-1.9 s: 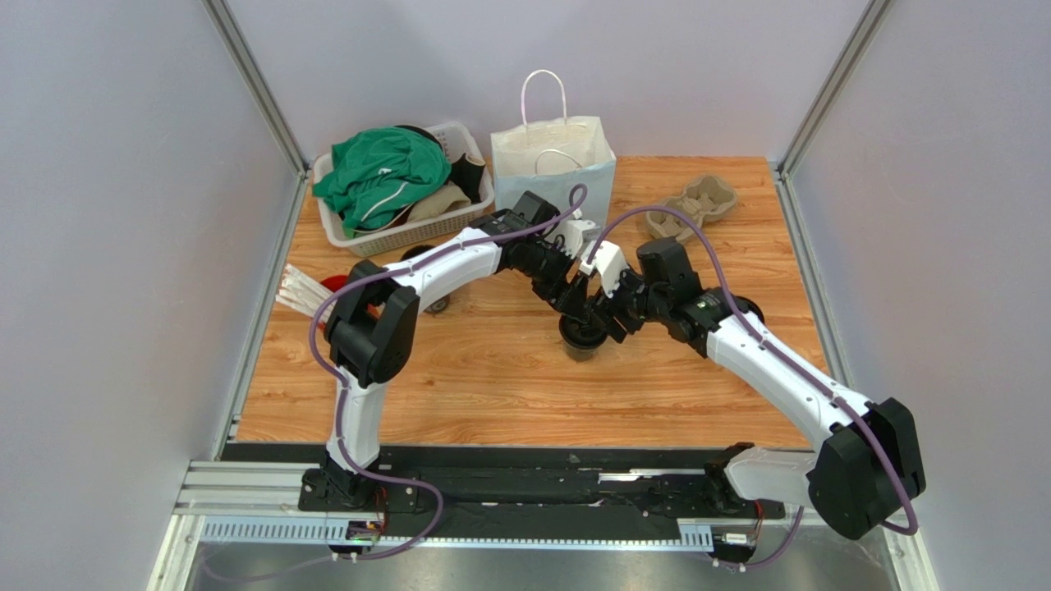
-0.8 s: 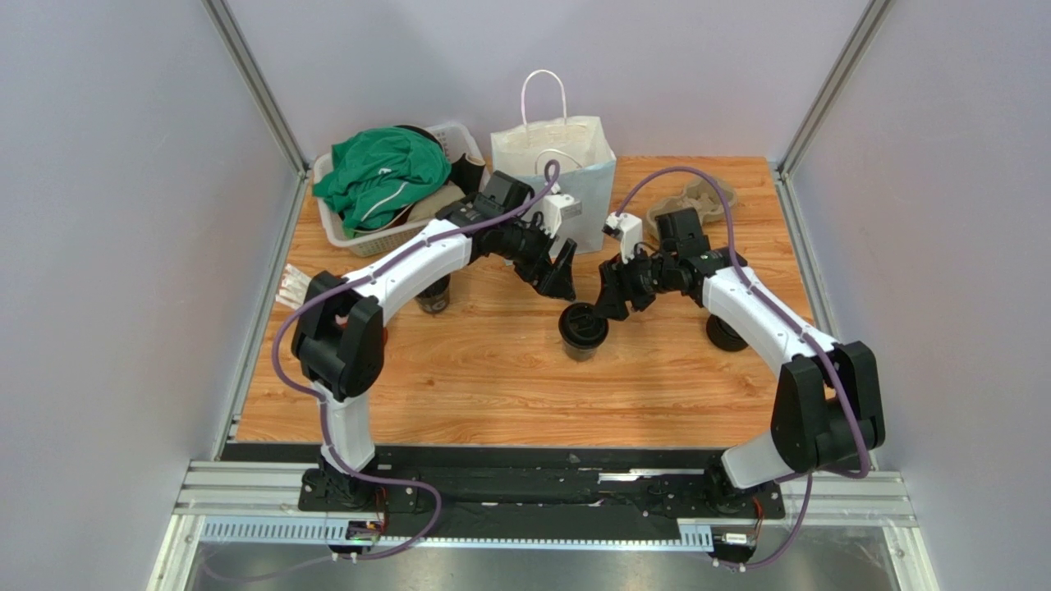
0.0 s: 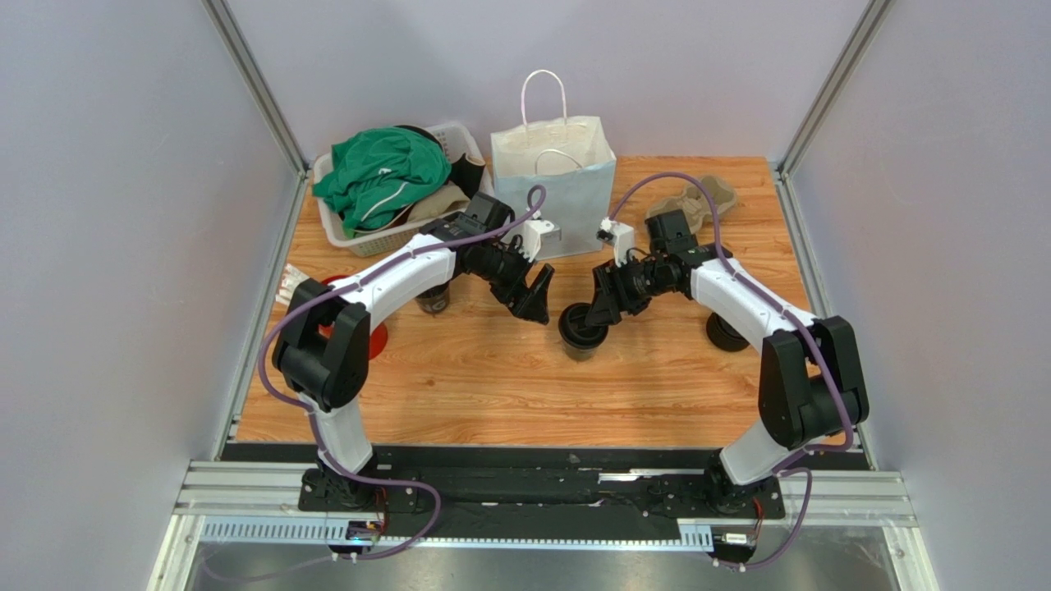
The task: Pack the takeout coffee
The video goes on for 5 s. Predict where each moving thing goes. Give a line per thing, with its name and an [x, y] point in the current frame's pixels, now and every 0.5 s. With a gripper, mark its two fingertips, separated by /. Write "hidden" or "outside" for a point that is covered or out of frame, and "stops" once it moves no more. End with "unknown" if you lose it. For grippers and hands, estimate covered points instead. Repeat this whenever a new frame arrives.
robot's left gripper: [529, 301]/[548, 321] [531, 300]/[550, 320] [538, 310]/[557, 326] [545, 313]/[561, 325] [547, 317]/[560, 325] [542, 311]/[556, 319] [539, 293]/[553, 302] [544, 295]/[557, 303] stops

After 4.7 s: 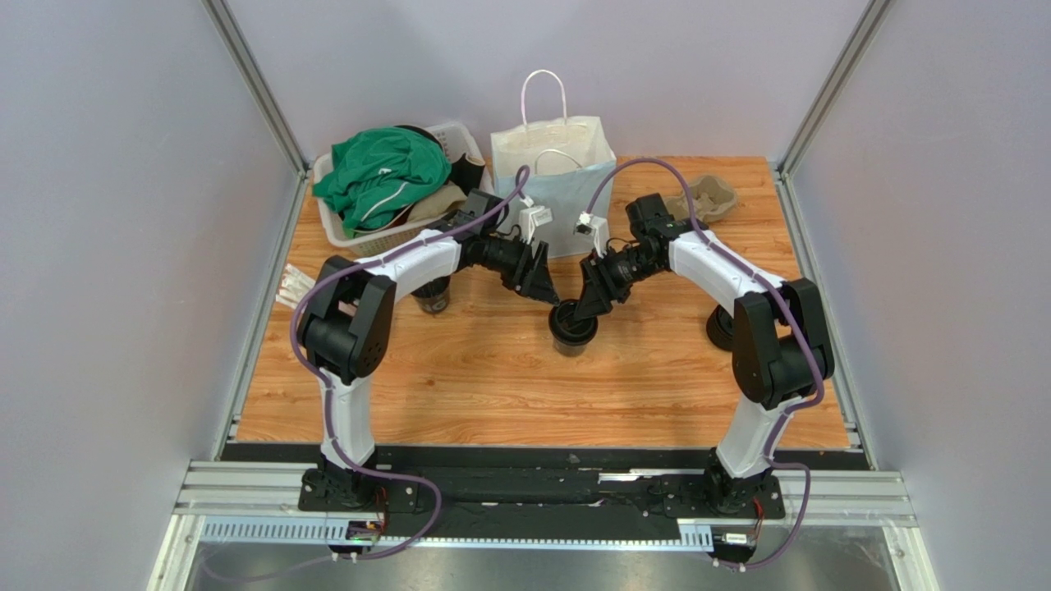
robot's left gripper: [548, 295]/[559, 302] [546, 299]/[557, 305] [548, 302]/[556, 308] [547, 303]/[556, 309] [547, 303]/[555, 308] [542, 299]/[556, 309] [542, 300]/[556, 309] [538, 277]/[551, 290] [549, 305]/[562, 317] stops

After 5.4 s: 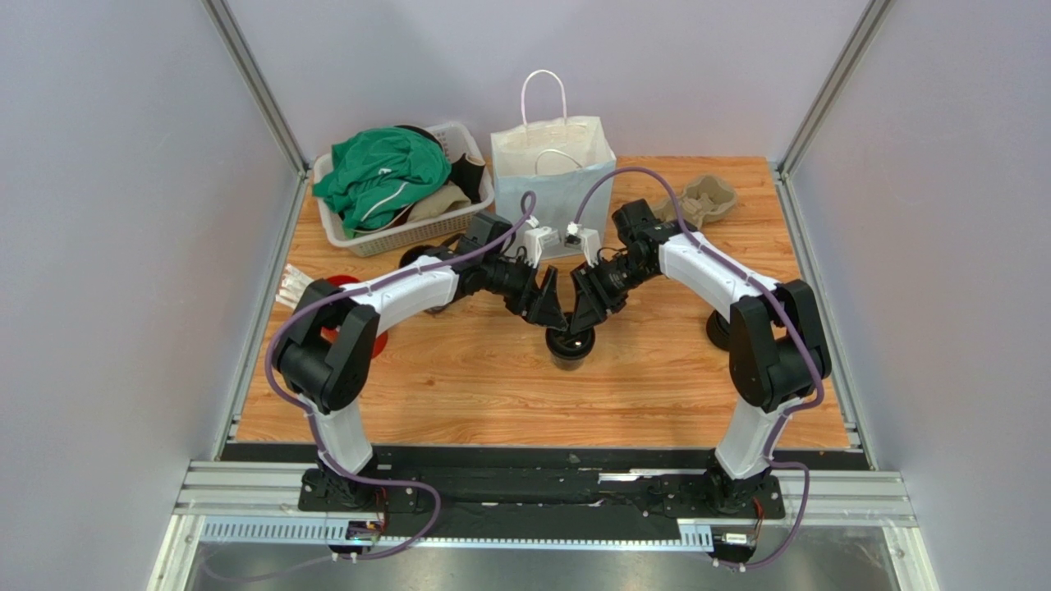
robot's left gripper: [550, 315]/[567, 326] [552, 317]/[566, 327] [556, 323]/[568, 331] [563, 320]/[574, 327] [572, 319]/[581, 327] [573, 321]/[583, 328] [575, 322]/[585, 330] [574, 323]/[584, 331] [574, 323]/[584, 331] [575, 323]/[585, 331] [567, 315]/[583, 330]
robot's right gripper: [574, 330]/[583, 322] [574, 330]/[583, 322] [574, 329]/[583, 321] [579, 323]/[591, 314] [598, 301]/[613, 293] [604, 304]/[616, 298] [600, 314]/[611, 309] [597, 314]/[609, 309] [597, 316]/[610, 306] [601, 310]/[618, 295] [607, 309]/[625, 289]

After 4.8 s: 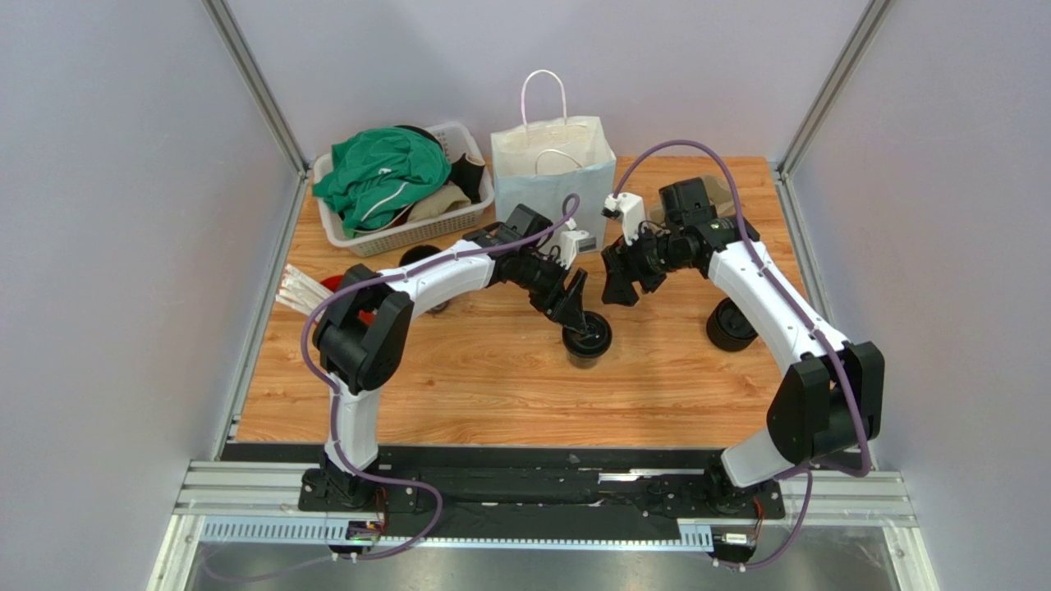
robot's left gripper: [571, 319]/[585, 331] [559, 307]/[578, 326] [551, 273]/[568, 295] [482, 221]/[510, 255] [375, 244]/[418, 280] [353, 265]/[401, 296] [352, 259]/[400, 286] [353, 259]/[400, 284] [355, 259]/[402, 285] stops
robot's right gripper: [604, 300]/[622, 281] [604, 328]/[621, 304] [596, 338]/[610, 311] [598, 327]/[615, 299] [599, 321]/[624, 284] [580, 339]/[601, 296] [563, 350]/[579, 322] [566, 345]/[576, 330] [569, 343]/[573, 336] [571, 339]/[572, 337] [580, 329]/[581, 326]

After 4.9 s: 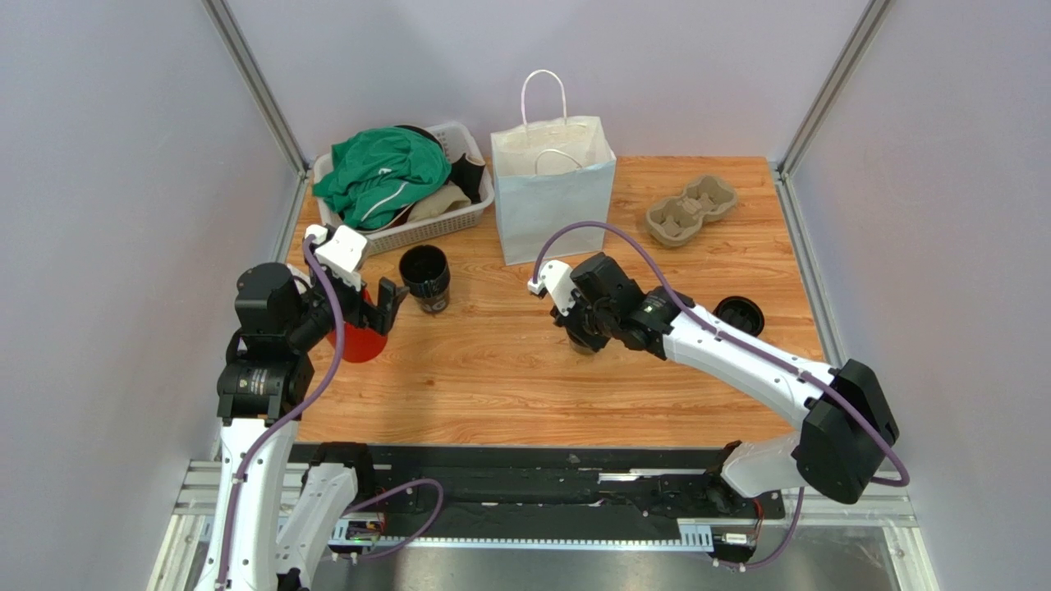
coffee cup with black lid: [588, 325] [624, 291] [643, 284] [652, 281] [660, 279] [669, 265] [683, 221] [690, 194] [687, 196] stops
robot's left gripper: [361, 260]/[406, 287] [401, 244]/[439, 280] [467, 168]/[494, 214] [512, 157]/[530, 202] [527, 178]/[533, 201] [542, 194]/[543, 196] [546, 206]/[547, 208] [540, 191]/[551, 222] [545, 189]/[557, 221] [545, 184]/[555, 209] [534, 164]/[547, 194]
robot's right gripper: [577, 332]/[579, 330] [610, 296]/[612, 294] [633, 288]/[636, 286] [645, 284]/[647, 283] [654, 282]/[655, 281] [655, 280]/[657, 279] [688, 215]/[690, 214] [689, 195]/[691, 194] [690, 200]/[692, 199] stops

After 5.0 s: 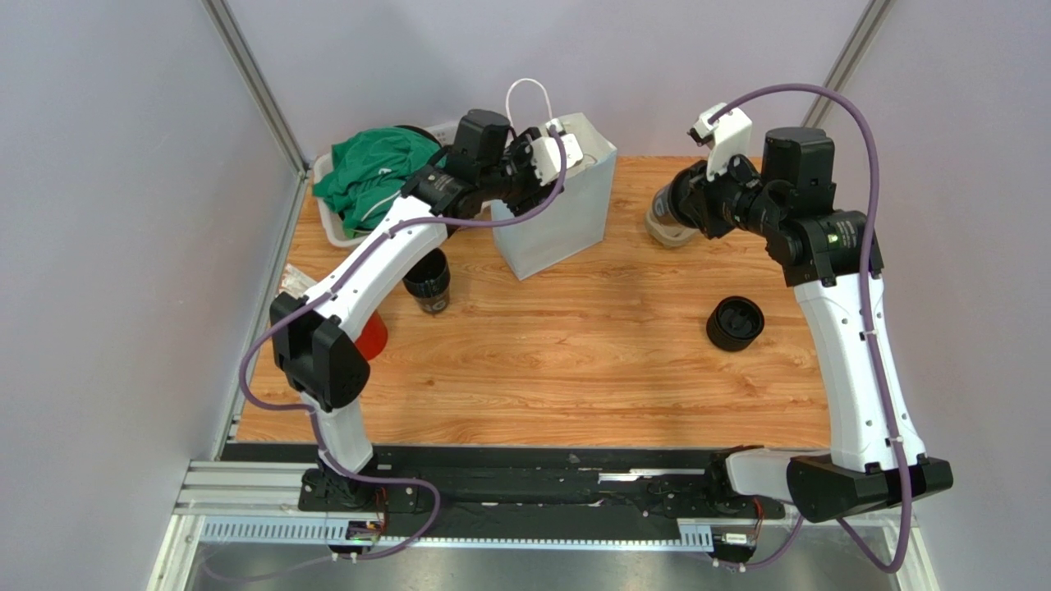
coffee cup with black lid: [681, 202] [681, 201] [678, 193] [669, 180] [639, 215] [624, 249] [619, 251] hidden hidden hidden hidden
white paper bag: [555, 195] [555, 196] [560, 209] [576, 254] [588, 277] stops
robot's left gripper: [535, 166]/[548, 195] [543, 200]/[545, 204] [547, 207]/[547, 207] [560, 256]/[560, 256] [564, 297]/[564, 297] stops
robot's right gripper: [685, 204]/[686, 203] [683, 205]/[684, 204] [683, 196]/[685, 195] [681, 181]/[683, 180] [636, 218]/[637, 216] [621, 255]/[622, 254] [609, 255]/[609, 254] [609, 255]/[610, 254] [614, 272]/[615, 271] [608, 260]/[609, 259] [597, 268]/[597, 266]

